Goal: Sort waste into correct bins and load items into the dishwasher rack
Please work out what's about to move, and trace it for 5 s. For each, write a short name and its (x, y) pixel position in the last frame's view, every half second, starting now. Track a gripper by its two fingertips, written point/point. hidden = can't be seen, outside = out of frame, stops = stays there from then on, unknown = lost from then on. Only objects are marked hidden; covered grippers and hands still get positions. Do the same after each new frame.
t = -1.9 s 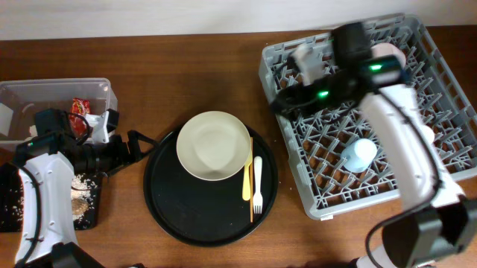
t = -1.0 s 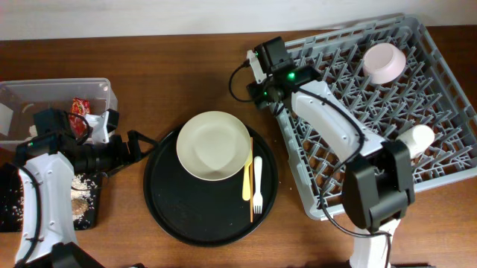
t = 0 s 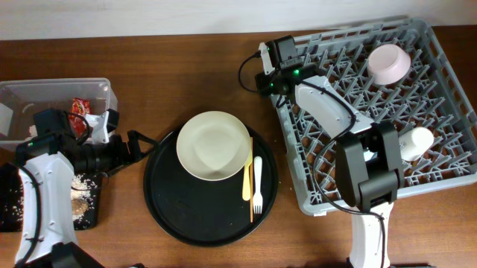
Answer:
cream plate: (213, 146) (213, 146) (213, 146) (213, 146) (214, 142) (216, 129) (219, 116) (382, 67) (429, 63) (390, 77) (365, 86)
robot's right gripper: (267, 80)/(267, 80) (276, 73)/(276, 73) (227, 125)/(245, 117) (231, 127)/(245, 120) (236, 132)/(245, 128) (240, 135)/(244, 133) (243, 105)/(243, 105) (449, 56)/(449, 56) (430, 57)/(430, 57) (416, 65)/(416, 65) (344, 71)/(372, 56)

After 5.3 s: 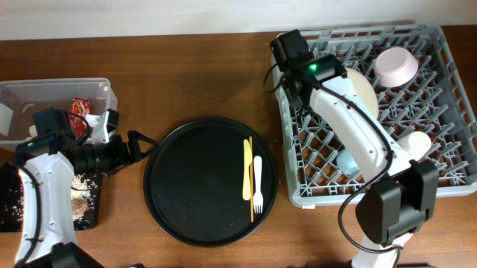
robot's right gripper: (304, 90)/(324, 82) (358, 86)/(358, 86) (333, 103)/(333, 103) (359, 92)/(359, 92) (361, 107)/(361, 107) (361, 104)/(361, 104) (268, 134)/(269, 134) (242, 145)/(252, 144) (245, 155)/(254, 155) (249, 156)/(252, 156) (249, 156)/(250, 155)

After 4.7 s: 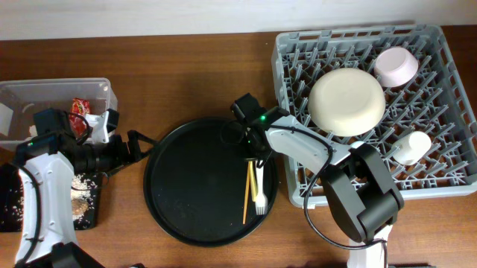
yellow plastic knife: (252, 172) (244, 155) (277, 144) (307, 139) (301, 145) stops
wooden chopstick: (247, 181) (247, 181) (247, 181) (247, 181) (247, 181) (247, 181) (247, 181) (247, 181) (247, 181) (246, 180) (254, 163)
robot's right gripper: (250, 155)/(251, 155) (238, 132)/(238, 132) (308, 109)/(308, 109) (305, 119)/(305, 119) (296, 118)/(306, 118) (258, 137)/(267, 136) (246, 174)/(253, 174) (249, 172)/(256, 173) (244, 172)/(250, 173) (245, 173)/(250, 174) (241, 149)/(242, 149)

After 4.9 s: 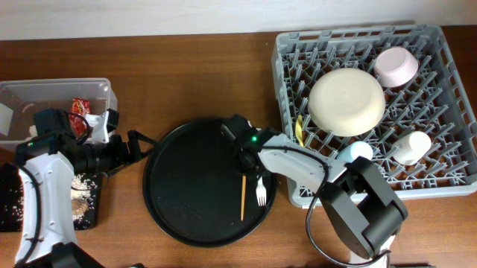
wooden chopstick: (244, 178) (294, 104) (304, 117) (296, 122) (294, 131) stops
white plastic fork: (259, 177) (259, 177) (259, 177) (259, 177) (259, 177) (259, 177) (259, 177) (259, 177) (260, 177) (259, 176) (276, 151)
robot's right gripper: (245, 166)/(245, 166) (294, 96)/(295, 96) (303, 108)/(304, 108) (295, 111)/(310, 110) (279, 123)/(289, 122) (261, 179)/(270, 178) (253, 195)/(262, 194) (253, 193)/(265, 192) (257, 195)/(266, 194) (256, 194)/(263, 193) (258, 157)/(264, 156)

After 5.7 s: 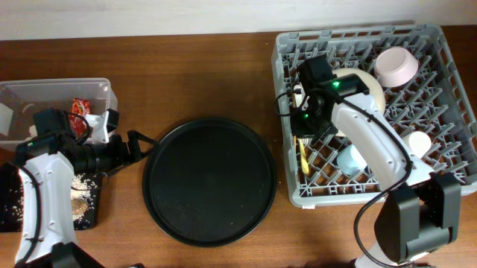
white plastic fork: (301, 116) (298, 119) (296, 123) stops
robot's left gripper: (136, 157)/(158, 145) (136, 157)/(158, 145) (136, 157)/(158, 145) (136, 157)/(158, 145) (136, 157)/(158, 145) (136, 157)/(158, 145) (136, 157)/(158, 145) (136, 157)/(158, 145) (136, 157)/(158, 145) (117, 159)/(151, 152) (114, 190)/(164, 204)
robot's right gripper: (301, 132)/(307, 132) (299, 137)/(312, 135) (289, 124)/(326, 121) (301, 82)/(343, 77) (428, 203)/outside (362, 152)/(399, 152) (345, 154)/(381, 156) (333, 163)/(371, 162) stops

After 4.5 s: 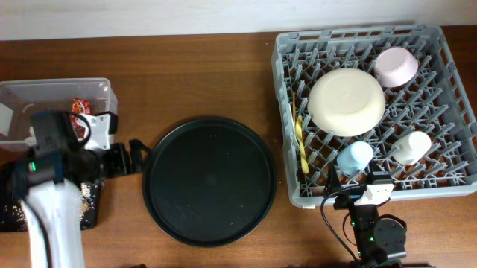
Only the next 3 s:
robot's left gripper: (117, 159)/(151, 152) (114, 190)/(164, 204) (146, 160)/(187, 178) (134, 167)/(175, 174) (129, 170)/(169, 172) (129, 170)/(169, 172) unknown

